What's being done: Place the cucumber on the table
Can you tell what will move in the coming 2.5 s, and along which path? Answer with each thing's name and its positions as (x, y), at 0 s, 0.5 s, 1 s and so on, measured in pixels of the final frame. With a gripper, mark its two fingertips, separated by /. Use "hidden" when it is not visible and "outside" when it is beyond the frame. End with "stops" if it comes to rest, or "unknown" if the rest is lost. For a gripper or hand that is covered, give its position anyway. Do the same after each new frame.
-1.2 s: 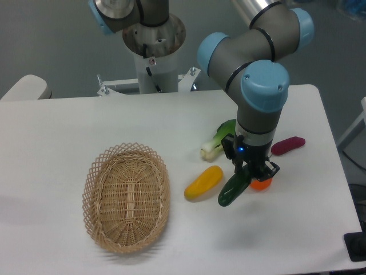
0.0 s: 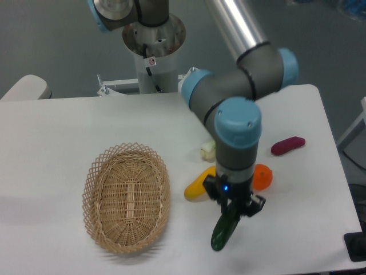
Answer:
dark green cucumber: (230, 218) (230, 231) (235, 230) stops
gripper: (236, 215)/(227, 211) (235, 232)/(229, 226) (240, 227)/(233, 220) (254, 235)/(230, 212) (285, 203)/(258, 180) (313, 164)/(287, 140)

